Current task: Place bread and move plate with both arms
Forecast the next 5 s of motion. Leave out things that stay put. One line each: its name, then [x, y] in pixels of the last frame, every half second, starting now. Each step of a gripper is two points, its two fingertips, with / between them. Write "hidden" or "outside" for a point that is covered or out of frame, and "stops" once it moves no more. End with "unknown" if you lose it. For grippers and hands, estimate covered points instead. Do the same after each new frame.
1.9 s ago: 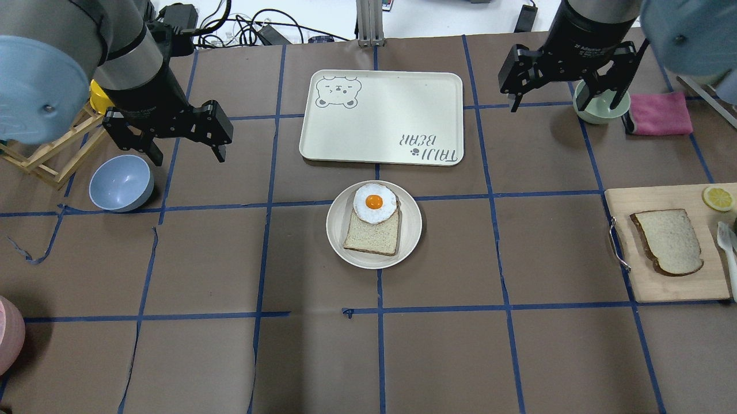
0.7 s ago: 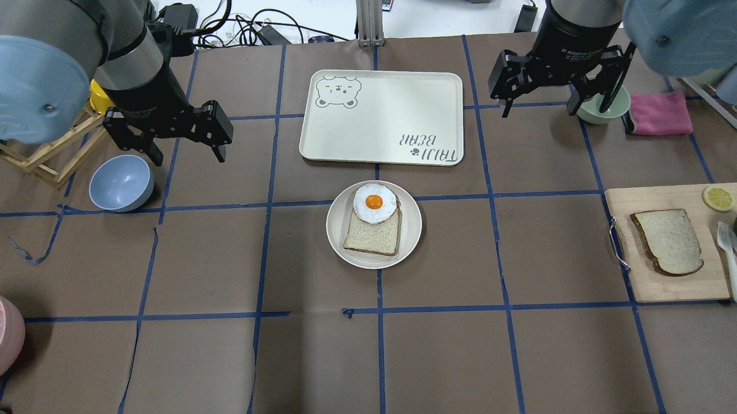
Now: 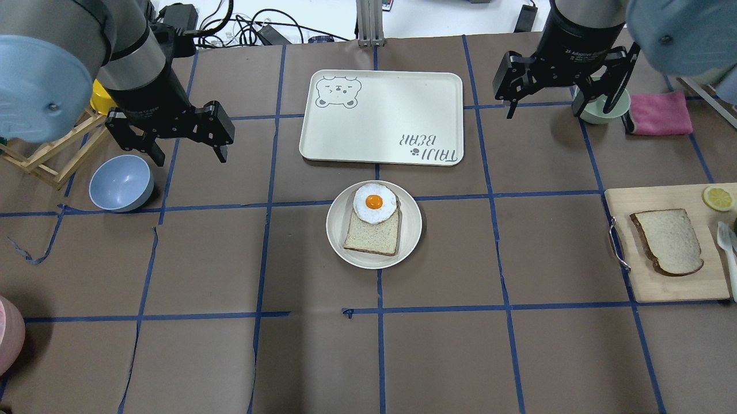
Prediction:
dark-crusted bread slice: [668, 240] [668, 240] [668, 240] [668, 240] [668, 240] [669, 240] [675, 241] [680, 241] [684, 241] stops
robot's right gripper: [511, 113]/[573, 111] [546, 133]/[607, 130] [604, 170]/[662, 167] [617, 208]/[664, 202] [630, 224]/[663, 217] [640, 232]/[662, 228] [647, 237]/[656, 235] [653, 234]/[659, 233] [659, 231]/[659, 231] [654, 236]/[658, 235] [654, 238]/[659, 237]

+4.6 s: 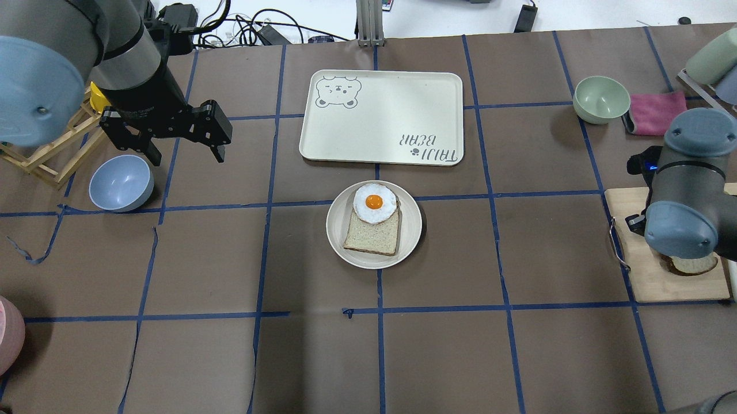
dark-crusted bread slice: [686, 241] [689, 242] [692, 243] [693, 243] [694, 244] [696, 244] [699, 240] [694, 227] [686, 206] [591, 192] [480, 189]
robot's right gripper: [654, 236]/[659, 235] [654, 240]/[659, 239] [661, 244]/[666, 243] [664, 245]/[669, 244] [666, 246]/[669, 246] [666, 249]/[667, 249] [677, 241]/[677, 241] [681, 212]/[681, 212] [674, 176]/[674, 176] [593, 156]/[593, 156] [480, 165]/[480, 165]

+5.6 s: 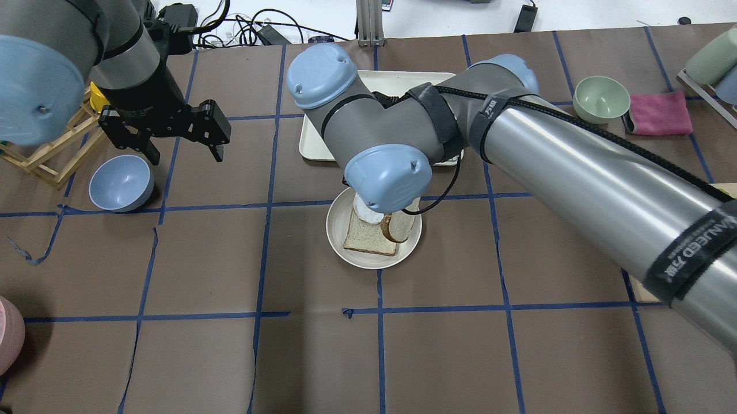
dark-crusted bread slice: [401, 216] [390, 221] [376, 217] [366, 214] stops
robot's left gripper: [160, 160]/[218, 157] [161, 161]/[219, 158] [162, 161]/[220, 158] [164, 162]/[221, 158] [163, 155]/[219, 151] [173, 155]/[228, 150] [228, 170]/[271, 163] [280, 194]/[302, 192] [306, 206]/[326, 205] [313, 212]/[333, 212] [316, 215]/[334, 215]
robot's right gripper: [395, 196]/[395, 196] [381, 207]/[381, 207] [379, 207]/[379, 207] [352, 185]/[372, 188] [377, 153]/[425, 153] [475, 113]/[530, 110] [494, 109]/[555, 106] stops

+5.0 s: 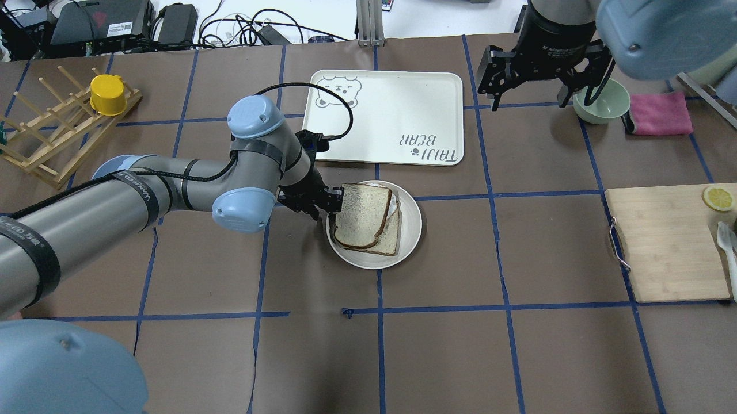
dark-crusted bread slice: [363, 214] [364, 214] [364, 195] [364, 174] [365, 131] [368, 109] [373, 106] stops
round white plate: [374, 224] [376, 222] [376, 204] [376, 183] [377, 140] [380, 116] [384, 112] stops
square pale bread slice: [373, 229] [375, 227] [375, 208] [375, 186] [377, 143] [379, 121] [383, 115] stops
robot's left gripper: [316, 215]/[334, 215] [327, 217]/[335, 217] [336, 209]/[339, 209] [331, 179]/[333, 179] [329, 135]/[331, 134] [335, 109]/[337, 109] [338, 107]/[340, 107] [322, 102]/[347, 93] [262, 95]/[301, 85] [209, 100]/[257, 93] [177, 121]/[232, 114]

